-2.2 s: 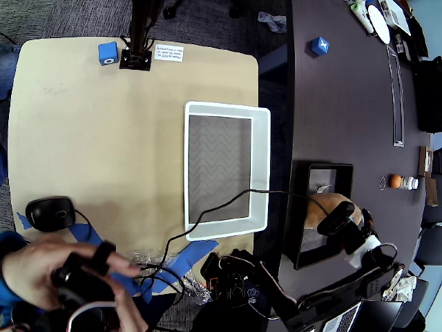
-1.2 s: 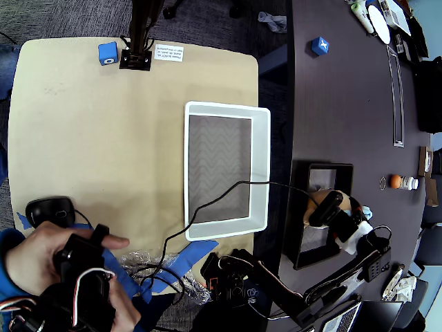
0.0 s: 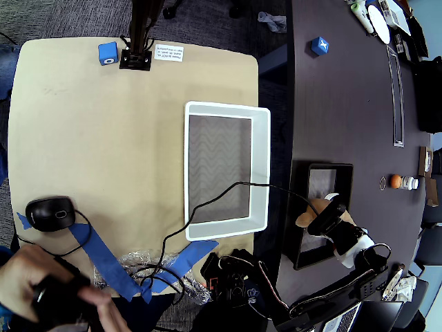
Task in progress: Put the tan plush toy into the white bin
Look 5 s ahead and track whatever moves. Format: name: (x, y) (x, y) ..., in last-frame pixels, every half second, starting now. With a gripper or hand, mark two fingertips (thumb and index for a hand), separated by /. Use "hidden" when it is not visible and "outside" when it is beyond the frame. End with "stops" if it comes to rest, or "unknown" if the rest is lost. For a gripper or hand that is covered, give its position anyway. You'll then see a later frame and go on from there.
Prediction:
tan plush toy: (329, 218) (337, 213) (346, 209) (342, 203) (293, 194) (257, 194) (240, 187) (233, 177) (228, 170) (231, 172) (231, 172)
black robot gripper: (322, 219)/(335, 210) (333, 219)/(348, 213) (344, 220)/(361, 215) (341, 218)/(360, 214) (288, 212)/(307, 201) (249, 211)/(267, 198) (232, 203)/(246, 189) (227, 193)/(243, 174) (230, 187)/(257, 152) (261, 180)/(297, 149) (288, 195)/(325, 173)
human hand on the left: (48, 321)/(109, 299) (34, 316)/(79, 299) (20, 311)/(49, 299) (8, 306)/(25, 299) outside outside outside outside outside outside outside
human hand on the right: (97, 331)/(98, 299) (70, 326)/(68, 291) (43, 322)/(38, 283) (18, 315)/(11, 275) (2, 300)/(1, 266) (0, 289)/(0, 258) (0, 276)/(0, 245) (0, 265)/(0, 235) (0, 268)/(0, 237) (0, 287)/(1, 252) (12, 299)/(10, 263)

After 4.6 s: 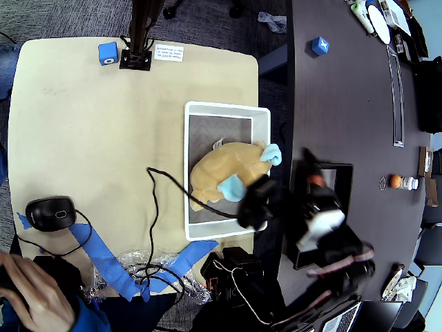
black robot gripper: (267, 179)/(305, 148) (293, 200)/(330, 179) (318, 220)/(356, 210) (317, 228)/(355, 218) (312, 239)/(352, 231) stops
human hand on the left: outside outside (3, 304)/(35, 297) (10, 303)/(38, 298) (23, 300)/(43, 299) (23, 299)/(43, 300) stops
human hand on the right: (0, 290)/(1, 255) (14, 301)/(12, 265) (29, 312)/(23, 276) (31, 312)/(25, 277) (36, 312)/(29, 278) stops

